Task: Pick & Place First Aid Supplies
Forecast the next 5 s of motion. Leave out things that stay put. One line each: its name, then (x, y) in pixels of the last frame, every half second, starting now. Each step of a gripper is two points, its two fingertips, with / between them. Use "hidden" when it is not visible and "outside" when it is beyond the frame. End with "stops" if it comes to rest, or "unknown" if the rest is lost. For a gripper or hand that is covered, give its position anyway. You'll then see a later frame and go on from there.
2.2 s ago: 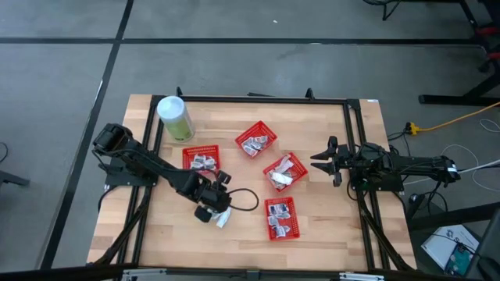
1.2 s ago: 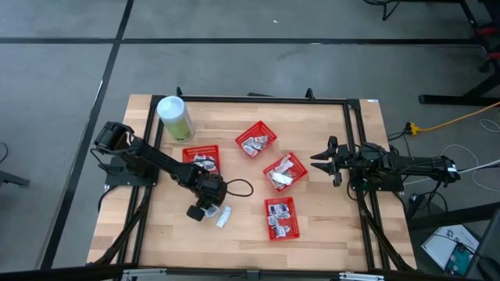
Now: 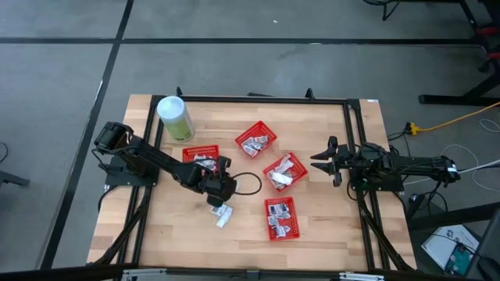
small white wipe packet: hidden hidden (234, 240) (220, 245) (243, 218) (246, 188) (235, 169) hidden hidden hidden hidden
robot's left gripper: (232, 179)/(232, 179) (242, 177)/(242, 177) (243, 225)/(243, 225) (222, 242)/(222, 242) (247, 213)/(247, 213) (246, 177)/(246, 178) (234, 165)/(234, 165) (210, 153)/(210, 153) (206, 152)/(206, 153) (206, 153)/(207, 157) (220, 178)/(219, 182)

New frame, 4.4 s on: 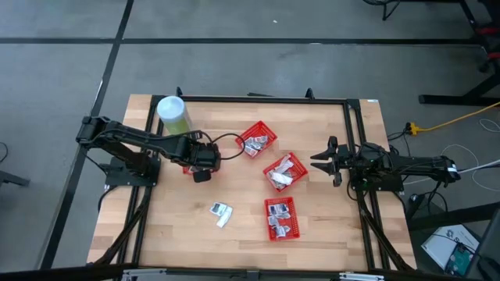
small white wipe packet: (219, 209) (219, 209) (219, 209) (219, 209) hidden hidden (219, 209) (219, 209) (216, 204) (214, 186) (213, 166)
robot's left gripper: (205, 153)/(206, 157) (218, 171)/(218, 176) (217, 197)/(215, 201) (214, 203)/(212, 207) (212, 205)/(210, 209) (216, 207)/(214, 210) (221, 205)/(219, 208) (219, 207)/(219, 207) (217, 201)/(217, 201) (212, 187)/(212, 187) (212, 164)/(212, 164)

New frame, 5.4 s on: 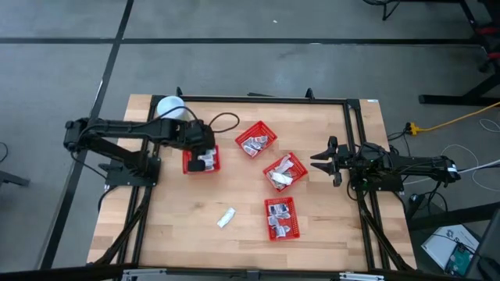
long white wrapped bandage: (226, 218) (226, 218) (226, 218) (226, 218) (226, 218) (226, 218) (226, 218) (226, 218) (228, 227) (231, 224) (240, 204)
robot's left gripper: (208, 149)/(208, 149) (207, 146)/(207, 146) (207, 146)/(207, 146) (206, 144)/(207, 148) (209, 153)/(209, 158) (218, 170)/(217, 175) (227, 196)/(225, 200) (232, 211)/(230, 215) (235, 221)/(232, 225) (234, 221)/(234, 221) (245, 190)/(245, 190)

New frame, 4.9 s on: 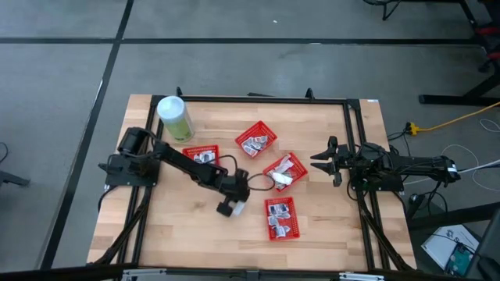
long white wrapped bandage: (239, 206) (242, 194) (240, 197) (241, 197) (240, 197) (240, 197) (243, 194) (245, 195) (246, 195) (253, 186) (264, 177)
robot's left gripper: (243, 198)/(243, 198) (246, 187)/(246, 188) (244, 192)/(241, 199) (244, 194)/(242, 198) (243, 197)/(243, 198) (247, 192)/(244, 199) (247, 184)/(245, 192) (248, 186)/(245, 193) (246, 192)/(246, 192) (252, 189)/(252, 189) (266, 168)/(266, 168)

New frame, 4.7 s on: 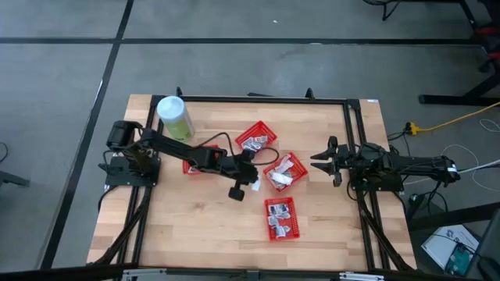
long white wrapped bandage: (256, 181) (270, 174) (284, 167) (284, 168) (284, 168) (279, 173) (276, 178) stops
robot's left gripper: (257, 180)/(257, 180) (273, 166)/(273, 166) (281, 168)/(281, 168) (280, 165)/(280, 165) (280, 161)/(279, 167) (281, 169)/(279, 175) (268, 167)/(267, 173) (229, 158)/(229, 164) (212, 158)/(212, 164) (206, 160)/(206, 165) (202, 160)/(202, 166)

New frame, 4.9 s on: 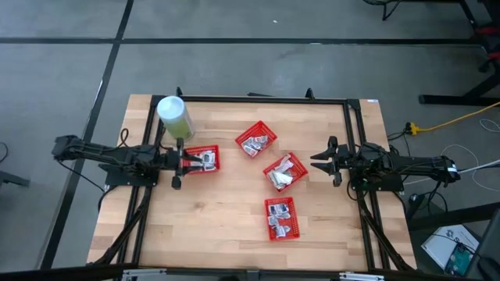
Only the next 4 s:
robot's left gripper: (203, 162)/(203, 167) (200, 159)/(200, 165) (200, 149)/(201, 154) stops

